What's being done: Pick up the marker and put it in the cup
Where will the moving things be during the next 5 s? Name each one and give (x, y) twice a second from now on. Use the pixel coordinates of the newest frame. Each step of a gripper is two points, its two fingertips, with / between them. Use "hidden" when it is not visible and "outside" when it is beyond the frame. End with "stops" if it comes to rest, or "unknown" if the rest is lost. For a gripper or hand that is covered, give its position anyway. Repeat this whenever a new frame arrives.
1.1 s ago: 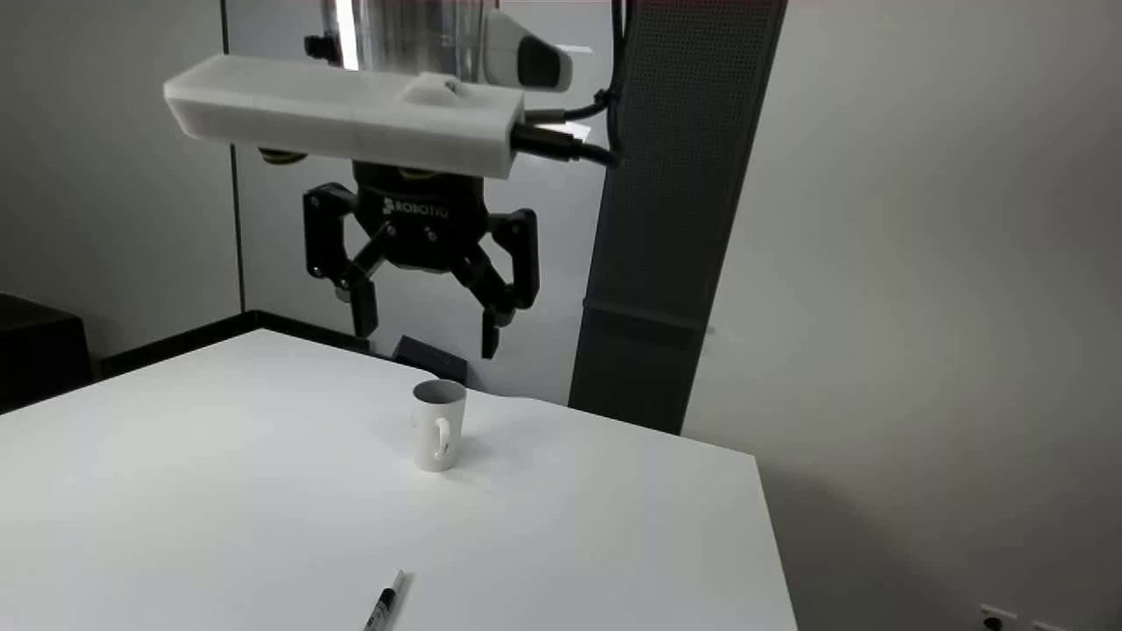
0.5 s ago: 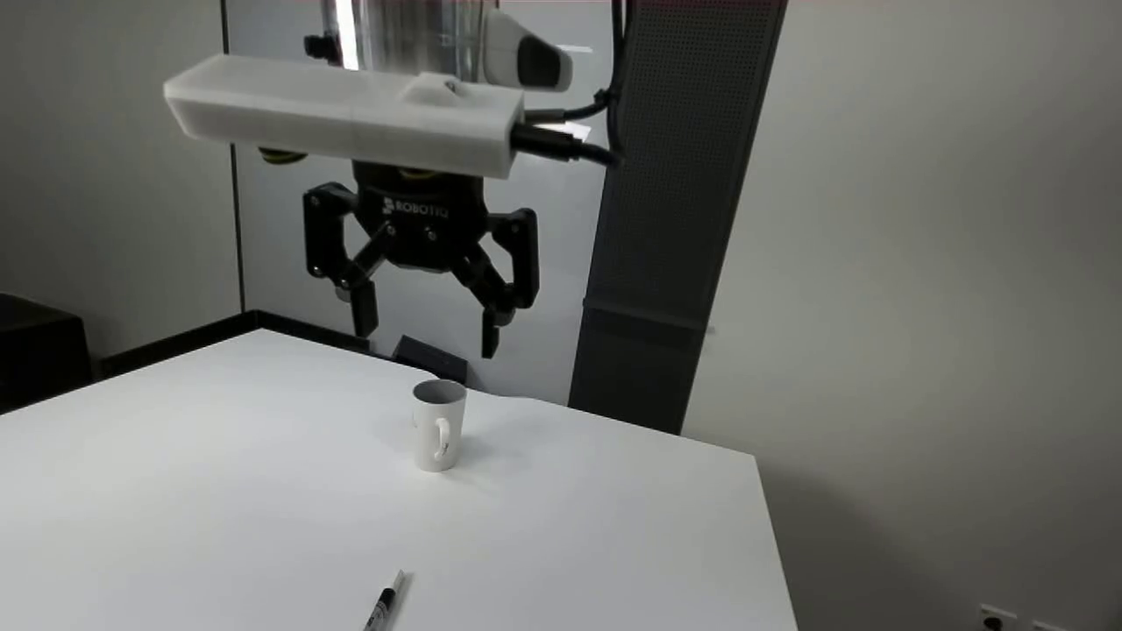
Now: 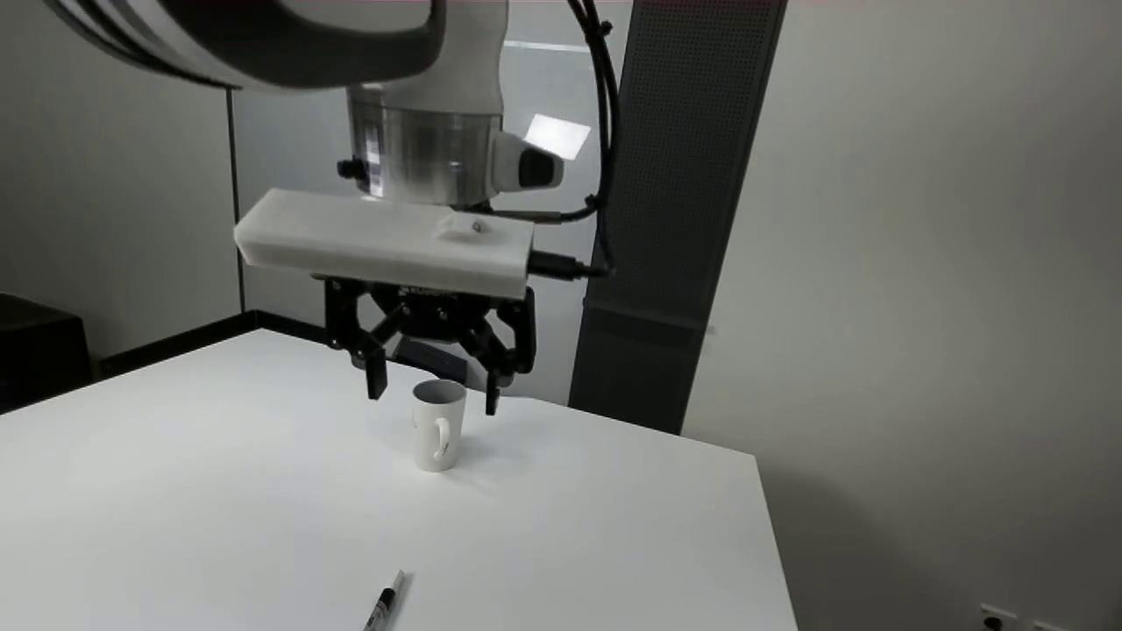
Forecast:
black and white marker: (377, 613) (377, 613) (377, 613) (377, 613) (377, 613) (379, 613) (414, 618) (465, 620) (519, 570) (594, 437) (600, 362)
gripper: (491, 407)/(387, 394) (489, 490)/(393, 476) (461, 540)/(375, 527) (460, 554)/(383, 551) (447, 567)/(373, 564) (445, 580)/(378, 575) (452, 597)/(418, 592) (484, 627)/(464, 622) (564, 534)/(547, 529) (640, 382)/(623, 379) (644, 319)/(630, 313)

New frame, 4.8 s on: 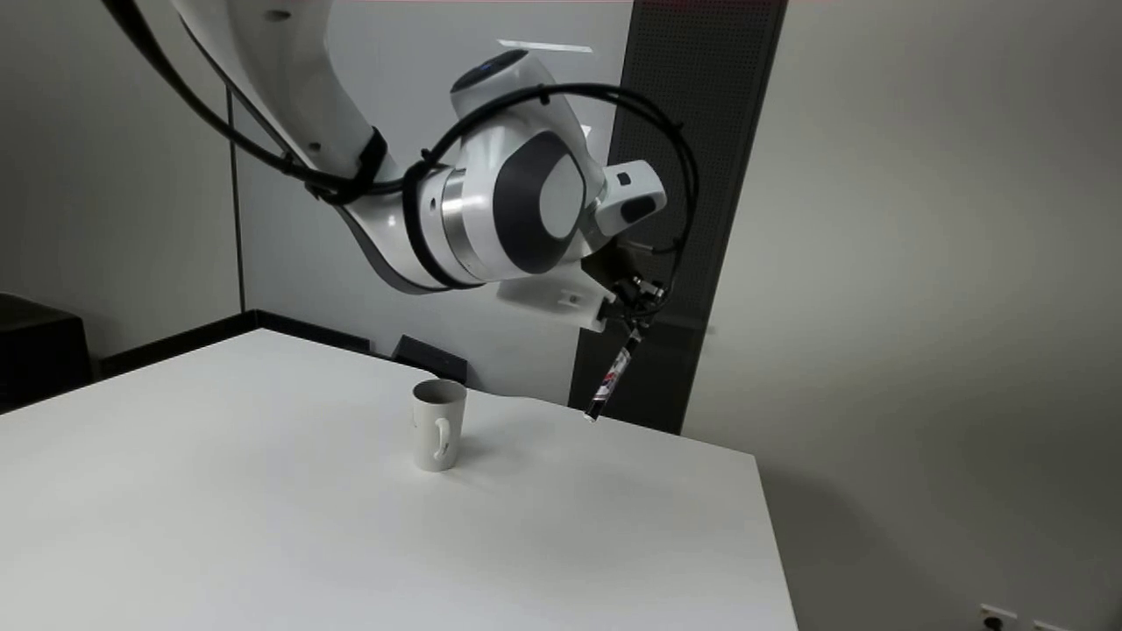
black and white marker: (614, 375) (579, 342) (539, 343) (499, 347) (480, 350) (480, 352) (475, 358) (468, 365) (461, 373) (448, 408) (444, 419)
gripper: (650, 331)/(634, 327) (622, 303)/(611, 295) (558, 272)/(550, 263) (518, 299)/(511, 290) (513, 322)/(505, 313) (515, 318)/(507, 310) (514, 309)/(506, 301) (500, 320)/(492, 312) (495, 339)/(486, 331) (501, 352)/(480, 332) (497, 350)/(465, 325)

